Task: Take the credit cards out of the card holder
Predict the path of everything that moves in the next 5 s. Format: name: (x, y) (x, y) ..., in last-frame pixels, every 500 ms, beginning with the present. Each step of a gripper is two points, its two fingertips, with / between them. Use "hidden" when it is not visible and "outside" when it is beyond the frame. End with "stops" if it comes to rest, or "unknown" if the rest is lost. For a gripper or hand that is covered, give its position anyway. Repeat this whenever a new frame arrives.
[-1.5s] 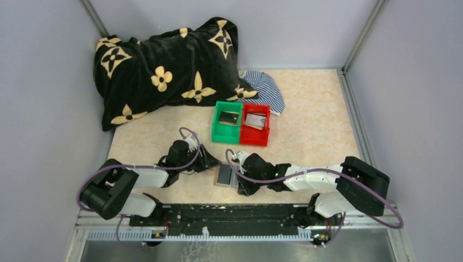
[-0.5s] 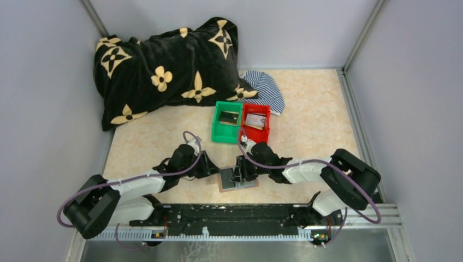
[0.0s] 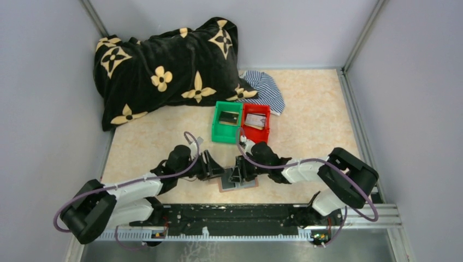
robot's left gripper: (222, 174)/(227, 171) (217, 182)/(223, 177) (219, 178)/(224, 174) (220, 183)/(225, 178) (218, 181)/(224, 176) (220, 180)/(225, 176) (220, 180)/(225, 175) (220, 180)/(225, 176) (220, 180)/(225, 175) (217, 169)/(223, 166) (216, 162)/(225, 161)
robot's right gripper: (229, 179)/(234, 178) (230, 181)/(235, 179) (230, 181)/(234, 179) (230, 181)/(234, 179) (229, 180)/(235, 178) (228, 180)/(235, 178) (230, 178)/(233, 178) (229, 179)/(230, 179) (229, 182)/(229, 182) (232, 182)/(234, 181) (238, 182)/(242, 180)

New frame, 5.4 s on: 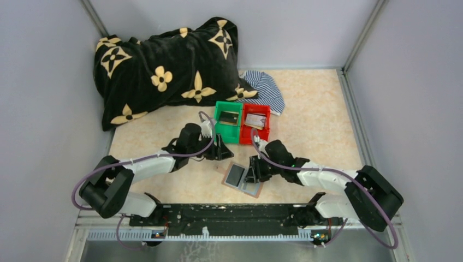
robot's left gripper: (226, 154)/(234, 155) (237, 157)/(248, 161) (233, 164)/(246, 170) (232, 167)/(246, 173) (233, 168)/(245, 171) (233, 168)/(244, 171) stops
robot's right gripper: (244, 181)/(248, 180) (252, 172)/(257, 170) (257, 174)/(262, 172) (257, 173)/(262, 172) (258, 177)/(262, 175) (256, 178)/(261, 176) (247, 181)/(251, 179) (238, 174)/(243, 173) (243, 190)/(248, 189) (246, 195)/(251, 195) (241, 190)/(247, 189)

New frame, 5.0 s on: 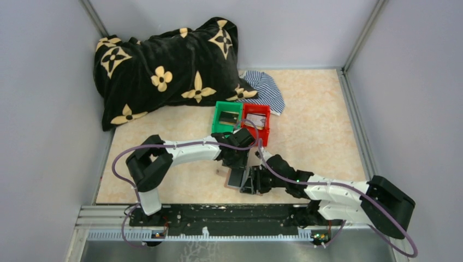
brown card holder with clear sleeves: (245, 180) (245, 180) (245, 180) (245, 180) (245, 181) (248, 179) (250, 179) (250, 179) (254, 178) (257, 174) (257, 173)
black credit card: (237, 177) (237, 177) (237, 177) (237, 177) (237, 175) (243, 171) (245, 170) hidden (248, 172) stops
robot's left gripper: (233, 166)/(244, 168) (233, 166)/(244, 168) (234, 167)/(244, 168) (234, 167)/(244, 168) (234, 167)/(244, 168) (253, 159)/(253, 159) (253, 159)/(253, 159) (253, 158)/(253, 158) (252, 158)/(252, 158) (243, 164)/(243, 164) (244, 158)/(247, 158)
robot's right gripper: (241, 190)/(248, 189) (238, 185)/(244, 184) (236, 184)/(242, 183) (235, 181)/(240, 181) (233, 181)/(237, 182) (232, 178)/(235, 179) (229, 179)/(233, 178) (239, 197)/(239, 197) (253, 194)/(253, 194) (268, 186)/(268, 186) (266, 179)/(266, 179)

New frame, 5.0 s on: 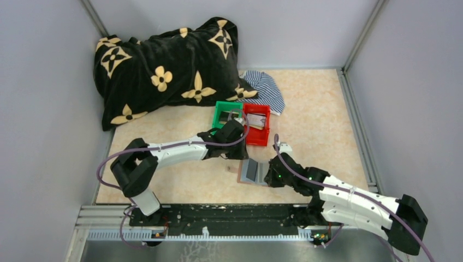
robot's left gripper: (244, 157)/(248, 157) (241, 152)/(246, 152) (246, 160)/(257, 162) (244, 167)/(244, 167) (244, 172)/(244, 172) (243, 171)/(243, 171) (244, 172)/(244, 172) stops
robot's right gripper: (265, 179)/(265, 179) (264, 177)/(264, 177) (270, 175)/(270, 175) (262, 180)/(264, 180) (261, 178)/(263, 178) (261, 177)/(263, 177) (258, 175)/(263, 176) (254, 173)/(259, 174) stops

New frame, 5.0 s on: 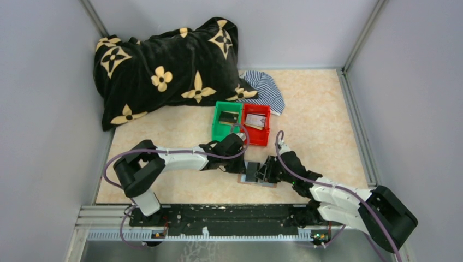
black credit card: (252, 172) (253, 172) (254, 172) (257, 172) (264, 172) (268, 166) (264, 162) (262, 160) (260, 160) stops
robot's left gripper: (246, 172)/(246, 172) (247, 172)/(247, 172) (247, 172)/(247, 172) (247, 172)/(247, 172) (247, 172)/(247, 172) (240, 165)/(252, 165) (253, 169)/(258, 170) (254, 172)/(255, 171) (254, 168)/(254, 167) (259, 162)/(258, 163) (259, 162)/(259, 162)
robot's right gripper: (255, 174)/(258, 174) (257, 174)/(259, 174) (258, 174)/(258, 174) (263, 174)/(263, 174) (270, 173)/(270, 173) (273, 167)/(273, 167) (269, 165)/(269, 165) (266, 161)/(266, 161) stops

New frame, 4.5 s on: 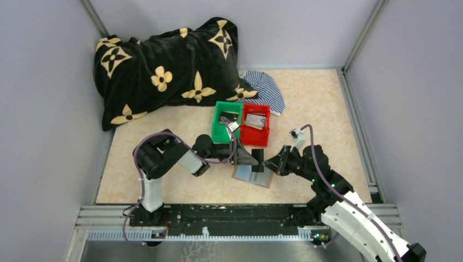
black credit card: (258, 161) (258, 161) (258, 162) (258, 162) (259, 162) (259, 162) (255, 156) (245, 138) hidden hidden hidden
robot's left gripper: (259, 162)/(259, 163) (259, 162)/(259, 162) (260, 165)/(260, 165) (261, 163)/(261, 163) (262, 163)/(262, 163) (261, 163)/(261, 163) (259, 158)/(255, 159) (241, 147)/(238, 149) (236, 146)/(235, 153) stops
robot's right gripper: (263, 162)/(263, 162) (264, 163)/(264, 163) (261, 160)/(262, 160) (261, 158)/(262, 158) (261, 159)/(264, 159) (263, 160)/(263, 160) (261, 154)/(261, 154) (252, 128)/(252, 128) (261, 107)/(261, 107) (257, 113)/(257, 113) (257, 116)/(257, 116)

